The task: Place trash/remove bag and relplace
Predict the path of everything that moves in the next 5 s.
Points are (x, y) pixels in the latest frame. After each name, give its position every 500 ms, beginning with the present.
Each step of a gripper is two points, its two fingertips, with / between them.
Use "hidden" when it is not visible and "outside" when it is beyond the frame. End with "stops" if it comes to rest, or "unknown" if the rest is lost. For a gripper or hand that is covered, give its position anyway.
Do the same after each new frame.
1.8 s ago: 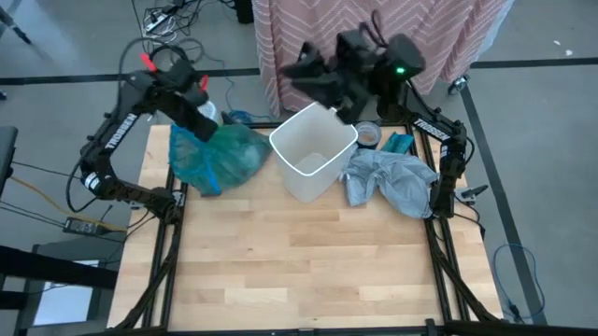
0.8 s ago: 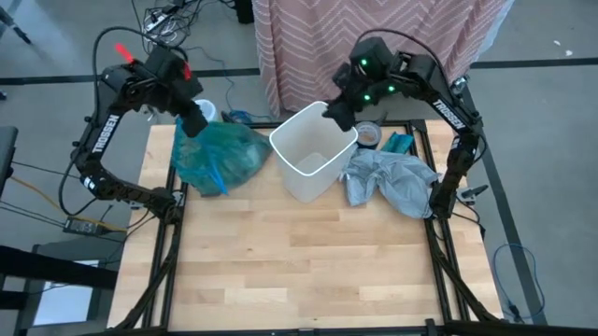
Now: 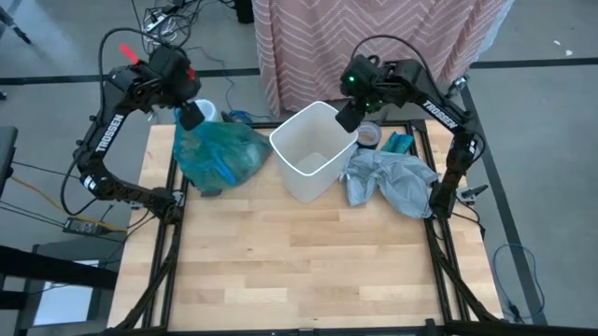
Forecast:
white plastic bin: (313, 150) (313, 150) (317, 149) (315, 149) (303, 154) (296, 159) stops
robot's left gripper: (182, 91)/(193, 107) (197, 78)/(210, 92) (210, 128)/(219, 139) (198, 115)/(209, 128) (203, 94)/(216, 107) (219, 94)/(229, 106) (228, 117)/(228, 131) (213, 113)/(216, 129) (217, 118)/(219, 134) (232, 122)/(233, 139) (222, 121)/(227, 137)
robot's right gripper: (349, 112)/(358, 104) (360, 110)/(369, 103) (368, 116)/(377, 109) (367, 113)/(376, 106) (349, 118)/(358, 111) (331, 120)/(337, 112) (282, 85)/(287, 76) (233, 114)/(236, 105) (224, 114)/(229, 104) (223, 120)/(227, 111) (231, 120)/(235, 112)

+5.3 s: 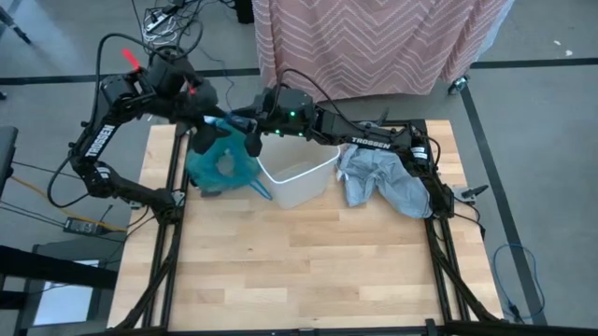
white plastic bin: (295, 160) (295, 160) (295, 160) (295, 160) (297, 159) (298, 157) (298, 157) (295, 149) (283, 145) (277, 147) (277, 147)
robot's left gripper: (227, 117)/(231, 134) (236, 115)/(240, 132) (237, 117)/(240, 134) (208, 101)/(216, 119) (212, 101)/(219, 119) (212, 101)/(219, 119) (212, 101)/(219, 119) (210, 104)/(217, 122) (213, 110)/(219, 128) (211, 111)/(217, 129) (207, 115)/(214, 133)
robot's right gripper: (228, 122)/(231, 112) (226, 125)/(229, 116) (229, 121)/(230, 121) (237, 113)/(237, 112) (251, 125)/(256, 115) (276, 109)/(283, 95) (346, 121)/(353, 108) (355, 142)/(360, 132) (340, 128)/(345, 120) (359, 143)/(359, 133) (348, 154)/(346, 144)

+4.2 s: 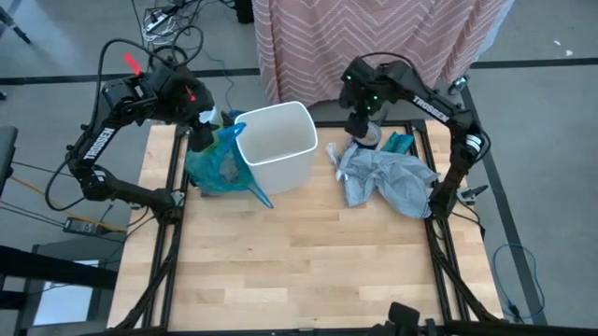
robot's left gripper: (212, 109)/(219, 127) (208, 114)/(215, 131) (207, 115)/(213, 133) (207, 115)/(213, 133) (208, 111)/(215, 129) (208, 112)/(215, 129) (207, 112)/(214, 130) (208, 110)/(216, 128) (232, 90)/(241, 105) (237, 84)/(245, 97) (237, 87)/(244, 100)
robot's right gripper: (352, 123)/(356, 113) (357, 150)/(356, 140) (346, 156)/(343, 146) (351, 165)/(350, 155) (336, 177)/(339, 169) (339, 182)/(343, 173) (341, 177)/(345, 171) (340, 168)/(340, 168) (353, 120)/(353, 120) (350, 135)/(350, 135) (329, 172)/(339, 166)

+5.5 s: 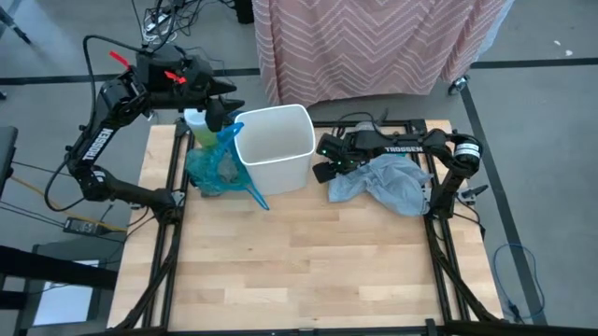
grey trash bag with white drawstring: (379, 178) (378, 179) (374, 173) (367, 161) (362, 112) (350, 86) (353, 66) (355, 47) (356, 38) (357, 44) (355, 44)
robot's left gripper: (236, 88)/(244, 102) (236, 88)/(244, 102) (236, 86)/(244, 100) (241, 79)/(248, 92) (256, 80)/(259, 91) (276, 70)/(280, 72) (267, 55)/(266, 43) (269, 53)/(268, 39) (278, 57)/(279, 44) (273, 51)/(274, 39) (277, 50)/(276, 41)
robot's right gripper: (327, 174)/(338, 171) (335, 179)/(341, 178) (326, 161)/(326, 161) (344, 120)/(344, 120) (361, 68)/(361, 68) (359, 52)/(359, 52) (382, 35)/(382, 35) outside outside stops

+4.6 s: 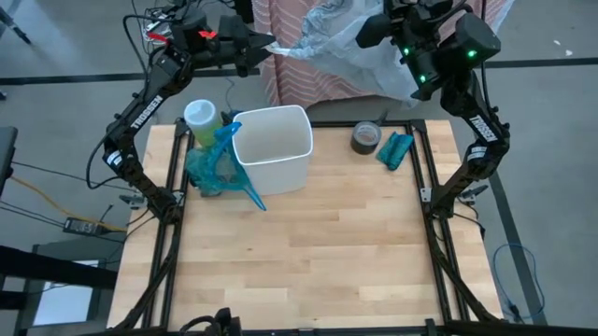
grey trash bag with white drawstring: (357, 46) (355, 44) (342, 41) (328, 43) (309, 63) (293, 78) (282, 74) (258, 60) (252, 75) (256, 80) (255, 74)
robot's left gripper: (273, 51)/(274, 39) (278, 52)/(277, 44) (276, 49)/(276, 47) (250, 12)/(250, 12) (221, 24)/(221, 24) (212, 25)/(212, 25) (201, 17)/(201, 17) outside (173, 3)/(173, 2) (175, 3)/(175, 3) (187, 15)/(187, 15)
robot's right gripper: outside outside outside outside (355, 1)/(355, 1) (300, 14)/(300, 14) (305, 6)/(305, 6) (280, 19)/(280, 19) (283, 36)/(283, 36) (278, 32)/(278, 32) (272, 40)/(272, 40)

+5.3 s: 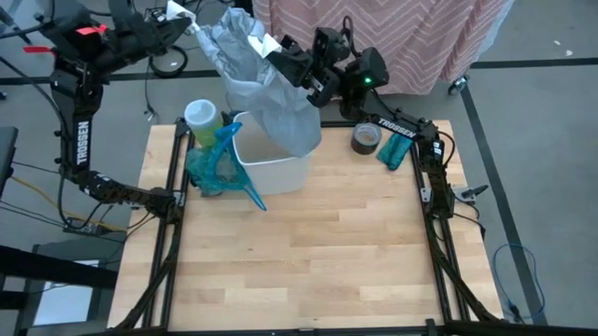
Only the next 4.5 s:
grey trash bag with white drawstring: (262, 82) (257, 77) (246, 86) (242, 88) (254, 84) (265, 99) (273, 113) (278, 118) (283, 123) (285, 121)
robot's left gripper: (190, 20)/(190, 20) (182, 12)/(182, 12) (172, 16)/(172, 16) (179, 30)/(179, 30) (184, 34)/(184, 34) (203, 56)/(203, 56) (216, 85)/(216, 85) (222, 84)/(222, 84) (226, 91)/(226, 90) (227, 94)/(227, 94)
robot's right gripper: (268, 52)/(268, 52) (269, 57)/(269, 57) (256, 72)/(256, 72) (256, 107)/(256, 107) (292, 95)/(292, 95) (313, 119)/(313, 119) (317, 130)/(317, 130) (332, 138)/(332, 138) (336, 141)/(336, 141) (338, 140)/(338, 140)

